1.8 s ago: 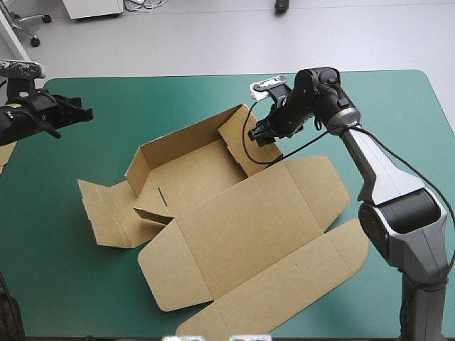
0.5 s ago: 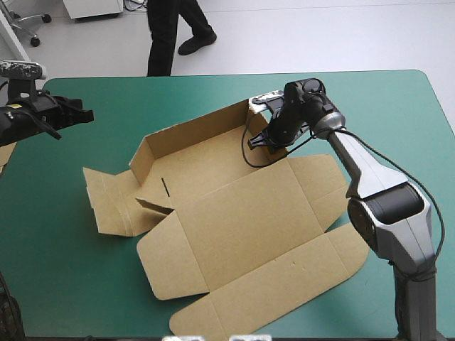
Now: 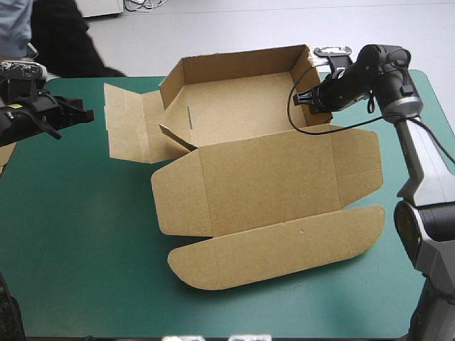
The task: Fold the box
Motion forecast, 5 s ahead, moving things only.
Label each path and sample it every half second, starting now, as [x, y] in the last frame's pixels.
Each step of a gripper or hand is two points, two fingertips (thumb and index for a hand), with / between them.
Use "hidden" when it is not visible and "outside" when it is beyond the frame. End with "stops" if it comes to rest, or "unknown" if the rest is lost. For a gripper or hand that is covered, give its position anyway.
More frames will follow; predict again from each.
brown cardboard box: [253, 166] [234, 154] [216, 148] [212, 157] [229, 160] [241, 162] [248, 165] [250, 167] [249, 169] [247, 176] [245, 185]
left gripper: [93, 114]/[82, 104] [102, 114]/[97, 108] [111, 117]/[110, 114] [129, 122]/[128, 118] [156, 114]/[155, 110] [164, 107]/[164, 103] [169, 106]/[168, 101] [172, 104]/[171, 98] [172, 95]/[171, 89] [172, 104]/[170, 97] [171, 118]/[169, 111]
right gripper: [310, 108]/[314, 105] [307, 92]/[311, 89] [300, 84]/[304, 81] [291, 92]/[295, 89] [290, 99]/[294, 97] [291, 104]/[296, 101] [294, 106]/[298, 103] [294, 107]/[299, 104] [293, 108]/[297, 105] [286, 112]/[291, 109] [279, 117]/[284, 114]

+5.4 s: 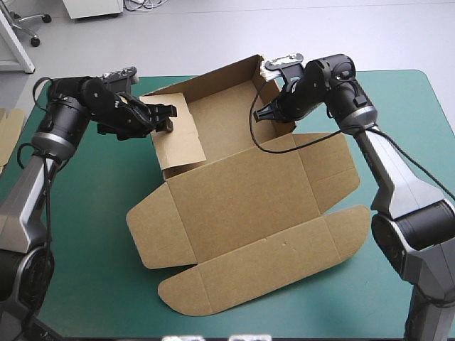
brown cardboard box: [243, 193] [244, 194] [232, 185] [223, 182] [228, 191] [233, 200] [236, 208] [237, 214] [238, 219] stops
left gripper: [171, 130]/[168, 124] [171, 139]/[159, 139] [159, 134]/[148, 135] [156, 128]/[146, 129] [162, 133]/[152, 133] [168, 137]/[159, 138] [173, 143]/[164, 143] [176, 150]/[168, 150] [179, 157]/[171, 157] [180, 159]/[173, 159] [183, 152]/[171, 152]
right gripper: [272, 121]/[278, 118] [274, 122]/[279, 119] [271, 121]/[277, 118] [269, 124]/[275, 122] [277, 132]/[282, 130] [284, 140]/[290, 138] [289, 148]/[294, 146] [288, 155]/[294, 154] [288, 162]/[294, 161] [288, 165]/[294, 164] [284, 159]/[295, 157]
human hand: outside outside [76, 23]/[71, 31] [130, 9]/[124, 16] outside outside outside outside outside outside outside

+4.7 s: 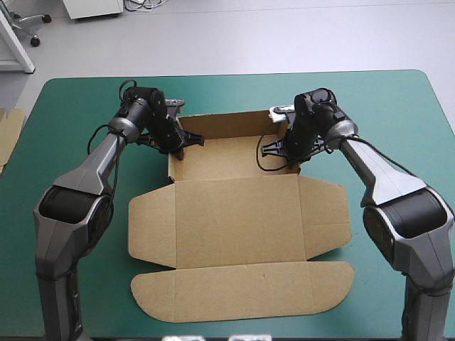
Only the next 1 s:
left gripper: [181, 159]/[173, 159] [185, 148]/[170, 146] [190, 136]/[167, 134]
right gripper: [289, 166]/[294, 165] [281, 154]/[296, 151] [274, 141]/[297, 137]

